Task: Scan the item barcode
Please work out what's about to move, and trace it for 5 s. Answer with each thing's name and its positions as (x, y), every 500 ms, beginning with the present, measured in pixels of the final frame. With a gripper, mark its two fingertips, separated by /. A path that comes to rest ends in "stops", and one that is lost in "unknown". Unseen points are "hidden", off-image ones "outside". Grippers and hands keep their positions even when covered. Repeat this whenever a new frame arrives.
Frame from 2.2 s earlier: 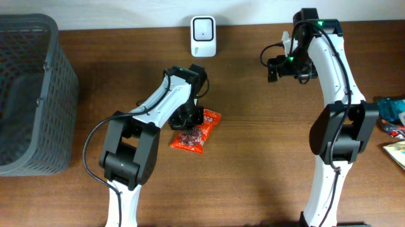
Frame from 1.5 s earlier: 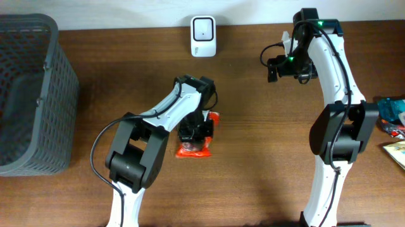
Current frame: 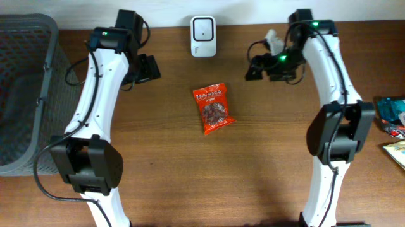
red snack packet: (214, 108) (214, 108) (216, 108) (213, 59) (209, 11) (203, 8) (380, 23) hidden hidden hidden hidden
robot's left gripper: (121, 87)/(152, 77) (103, 89)/(133, 77) stops
robot's right gripper: (246, 78)/(268, 79) (197, 110)/(221, 101) (212, 113)/(221, 110) (214, 63)/(218, 61) (206, 21)/(210, 19) (204, 16)/(206, 15) (357, 38)/(358, 39) outside outside (351, 75)/(387, 95) (302, 126)/(336, 138)

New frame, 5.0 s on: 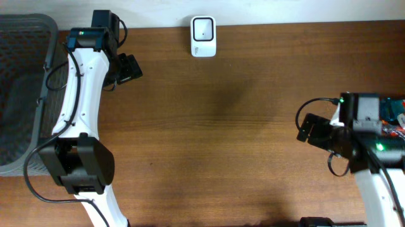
robot's left gripper: (103, 90)/(133, 77) (103, 90)/(133, 77) (103, 90)/(133, 77) (103, 90)/(133, 77) (103, 90)/(133, 77) (103, 90)/(133, 77) (103, 90)/(133, 77) (102, 79)/(134, 67) (111, 140)/(146, 142) (107, 140)/(142, 140) (104, 144)/(139, 143)
robot's right gripper: (302, 126)/(336, 138) (278, 134)/(308, 131) (282, 139)/(313, 132) (287, 136)/(319, 134) (288, 137)/(320, 135) (291, 136)/(325, 135) stops

